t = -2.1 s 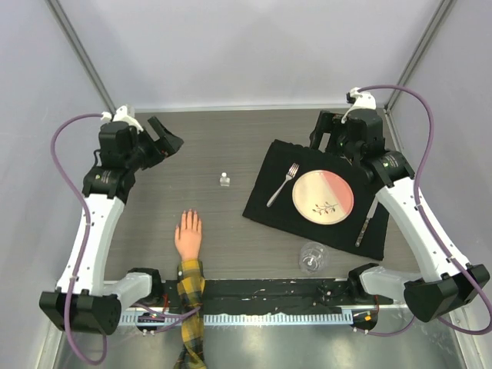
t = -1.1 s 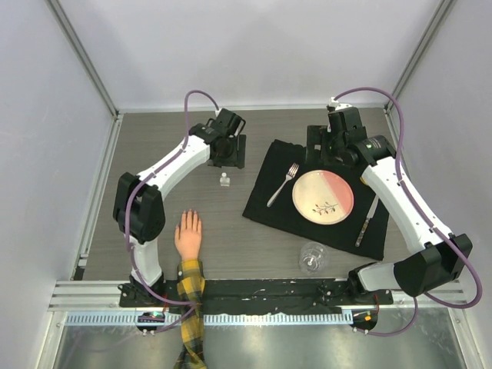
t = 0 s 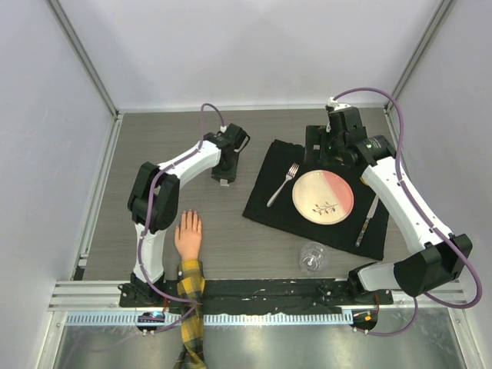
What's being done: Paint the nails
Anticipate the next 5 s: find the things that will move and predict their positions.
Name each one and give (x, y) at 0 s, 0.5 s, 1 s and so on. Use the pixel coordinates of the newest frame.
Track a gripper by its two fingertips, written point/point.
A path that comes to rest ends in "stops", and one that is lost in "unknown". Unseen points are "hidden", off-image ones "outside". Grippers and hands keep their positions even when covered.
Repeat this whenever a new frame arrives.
clear nail polish bottle: (224, 181) (224, 181) (232, 177) (244, 174) (251, 178) (252, 180) (252, 180) (251, 186) (252, 190) (252, 181) (248, 170)
white nail polish brush cap: hidden (224, 175) (231, 170) (239, 167) (244, 172) (244, 173) (244, 174) (246, 180) (248, 184) (249, 174) (245, 160)
robot's left gripper: (220, 180)/(227, 181) (220, 174)/(227, 176) (227, 172)/(229, 172) (242, 158)/(244, 157) (246, 171)/(248, 170) (246, 172)/(248, 172) (247, 173)/(249, 172) (248, 180)/(249, 180) (253, 180)/(253, 181) (247, 157)/(253, 164) (256, 142)/(257, 144)
robot's right gripper: (306, 158)/(335, 159) (305, 159)/(334, 159) (297, 163)/(324, 162) (269, 181)/(286, 171) (253, 181)/(263, 166) (251, 188)/(258, 176) (250, 186)/(253, 181) (250, 195)/(252, 191) (251, 199)/(252, 195) (250, 189)/(251, 185) (245, 178)/(246, 174)

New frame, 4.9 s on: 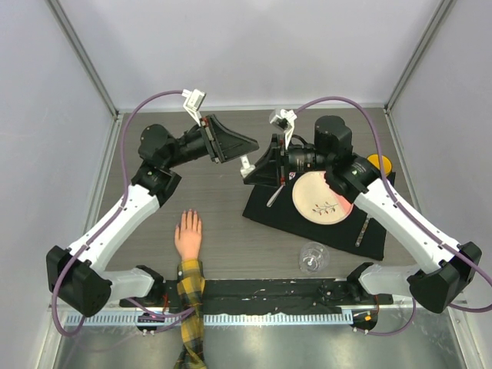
clear nail polish bottle: (248, 171) (248, 166) (249, 155) (252, 159) (252, 157) (251, 157) (252, 151) (257, 149) hidden (259, 154) (257, 156)
white nail polish brush cap: (244, 161) (246, 158) (244, 146) hidden (250, 145) (249, 143) (251, 136) (252, 134) hidden (258, 142) (256, 146)
robot's left gripper: (256, 142)/(257, 144) (253, 150)/(254, 152) (251, 139)/(253, 139) (233, 145)/(256, 143) (241, 134)/(245, 140) (254, 140)/(250, 144) (256, 144)/(256, 145) (257, 135)/(259, 136) (264, 138)/(276, 145) (262, 139)/(264, 143) (262, 131)/(263, 131)
robot's right gripper: (245, 179)/(246, 175) (245, 173)/(246, 169) (249, 156)/(255, 152) (249, 158)/(253, 153) (248, 164)/(250, 160) (247, 165)/(246, 162) (247, 164)/(247, 161) (253, 150)/(259, 145) (261, 160)/(265, 154) (253, 165)/(254, 161) (246, 156)/(250, 152)

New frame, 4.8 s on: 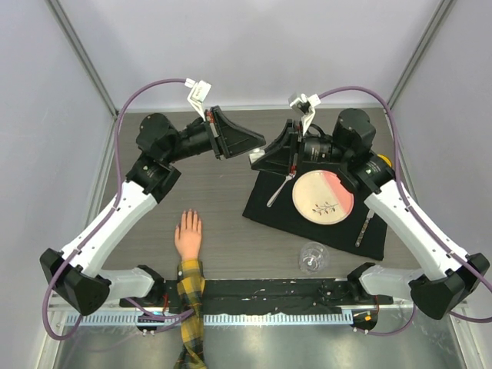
clear nail polish bottle: (257, 156) hidden (254, 150) (257, 148) (254, 151) (253, 152) (251, 149) (252, 141) (270, 128) (267, 128) (260, 134)
white nail polish brush cap: (256, 146) hidden (248, 141) (253, 136) (250, 140) (250, 141) (249, 139) (248, 129) (267, 115) (264, 115) (258, 121)
robot's left gripper: (264, 139)/(264, 140) (255, 129)/(258, 129) (237, 129)/(249, 129) (249, 127)/(249, 130) (250, 129)/(249, 133) (250, 131)/(251, 133) (252, 133)/(252, 134) (252, 121)/(254, 120) (237, 127)/(258, 124) (247, 110)/(250, 109) (261, 118)/(260, 120)
robot's right gripper: (253, 163)/(254, 159) (254, 150)/(261, 146) (252, 154)/(257, 149) (254, 156)/(256, 152) (250, 160)/(251, 157) (250, 159)/(250, 155) (248, 157)/(249, 153) (253, 141)/(260, 137) (265, 135)/(272, 131) (260, 137)/(262, 134) (255, 143)/(256, 140)

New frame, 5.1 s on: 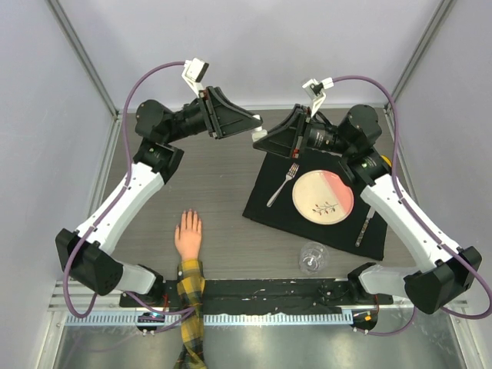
clear nail polish bottle: (259, 135) (259, 130) hidden (267, 139) (267, 141) (266, 140) (268, 134) (273, 133) (271, 133) (262, 148) (258, 151)
white nail polish brush cap: (258, 121) (256, 119) (259, 120) (262, 124) (266, 127) (264, 126) (266, 119) (269, 117) (267, 121) (257, 136) (254, 140)
robot's left gripper: (262, 119)/(260, 121) (266, 108)/(266, 108) (263, 120)/(267, 121) (259, 123)/(276, 129) (263, 120)/(267, 121) (271, 126)/(271, 128) (274, 121)/(276, 121) (275, 117)/(281, 120) (255, 118)/(270, 126) (236, 106)/(244, 108) (247, 143)/(251, 148)
robot's right gripper: (255, 143)/(256, 140) (251, 132)/(256, 129) (259, 140)/(266, 136) (261, 144)/(266, 139) (262, 148)/(264, 144) (261, 147)/(262, 143) (259, 140)/(264, 136) (266, 133)/(273, 129) (267, 136)/(273, 131) (257, 154)/(261, 148) (255, 160)/(257, 155)

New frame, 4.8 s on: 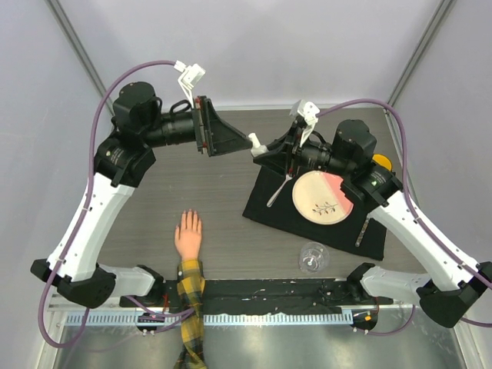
clear nail polish bottle: (259, 151) (257, 151) (255, 151) (255, 148) (257, 141) (265, 135) (264, 141) (255, 155) (253, 161) stops
white nail polish brush cap: (254, 140) (253, 139) (251, 137) (251, 134) (252, 129) (261, 123) (260, 129) (251, 143) (248, 150) stops
robot's left gripper: (246, 137)/(252, 142) (243, 142)/(250, 146) (252, 142)/(256, 145) (255, 130)/(256, 133) (258, 123)/(259, 124) (254, 120)/(272, 125) (211, 106)/(229, 108) (229, 130)/(241, 129) (230, 146)/(244, 147) (238, 144)/(250, 145) (244, 146)/(255, 147)
robot's right gripper: (255, 158)/(258, 152) (254, 163)/(256, 157) (249, 160)/(251, 155) (249, 157)/(250, 152) (245, 147)/(251, 142) (255, 138)/(262, 133) (260, 147)/(264, 142) (250, 163)/(253, 157) (250, 168)/(254, 162) stops

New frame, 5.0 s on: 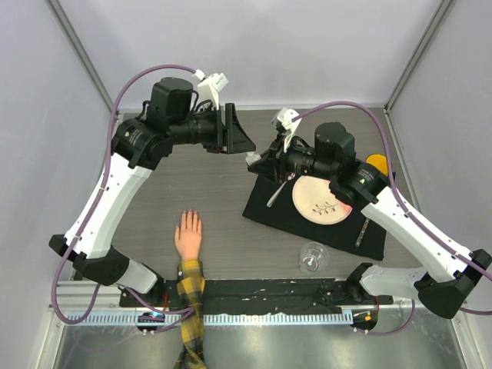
white nail polish brush cap: (250, 150) (250, 149) (248, 147) (248, 147) (248, 146) (247, 145) (246, 145) (246, 145) (245, 144) (242, 143) (226, 141)
robot's left gripper: (245, 146)/(256, 147) (251, 143)/(254, 143) (248, 139)/(252, 140) (247, 138)/(251, 138) (247, 138)/(251, 138) (247, 136)/(250, 136) (245, 136)/(249, 136) (245, 135)/(248, 135) (245, 135)/(249, 135) (243, 133)/(246, 133) (231, 129)/(235, 129)

